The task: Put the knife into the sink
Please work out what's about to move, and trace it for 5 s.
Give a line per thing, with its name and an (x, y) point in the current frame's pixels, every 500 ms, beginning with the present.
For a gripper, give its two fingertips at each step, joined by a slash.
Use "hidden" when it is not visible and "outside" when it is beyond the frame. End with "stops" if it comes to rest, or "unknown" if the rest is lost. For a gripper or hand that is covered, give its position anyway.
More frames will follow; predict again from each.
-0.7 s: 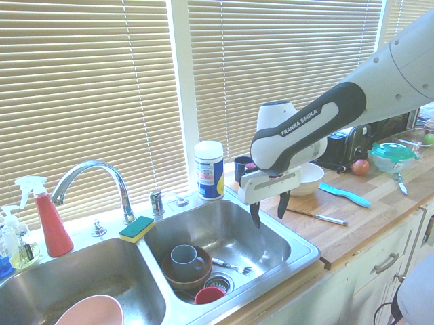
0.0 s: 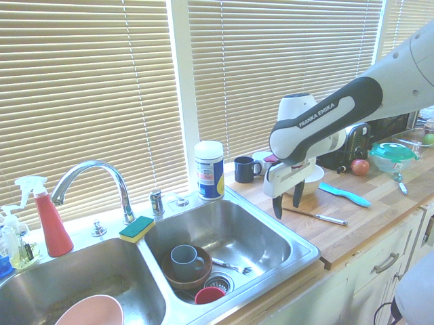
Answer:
silver knife: (315, 216) (315, 216) (315, 216) (315, 216) (315, 216) (316, 216) (316, 216) (314, 216) (301, 211) (260, 204) (239, 216)
robot gripper: (279, 218)/(296, 207) (306, 219)/(320, 208) (329, 221)/(341, 209) (331, 226)/(342, 213) (327, 226)/(338, 214) (327, 225)/(334, 216) (326, 223)/(331, 219) (326, 223)/(330, 219) (312, 218)/(315, 215) (266, 210)/(270, 208) (242, 223)/(247, 221)

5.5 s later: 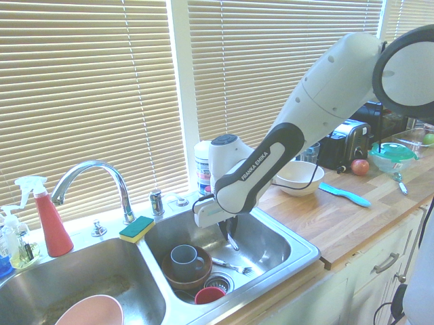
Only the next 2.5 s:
silver knife: (224, 231) (225, 251) (222, 261) (222, 265) (221, 269) (221, 272)
robot gripper: (227, 240)/(232, 238) (228, 259)/(233, 257) (225, 268)/(230, 266) (224, 272)/(229, 270) (219, 272)/(229, 268) (214, 271)/(229, 265)

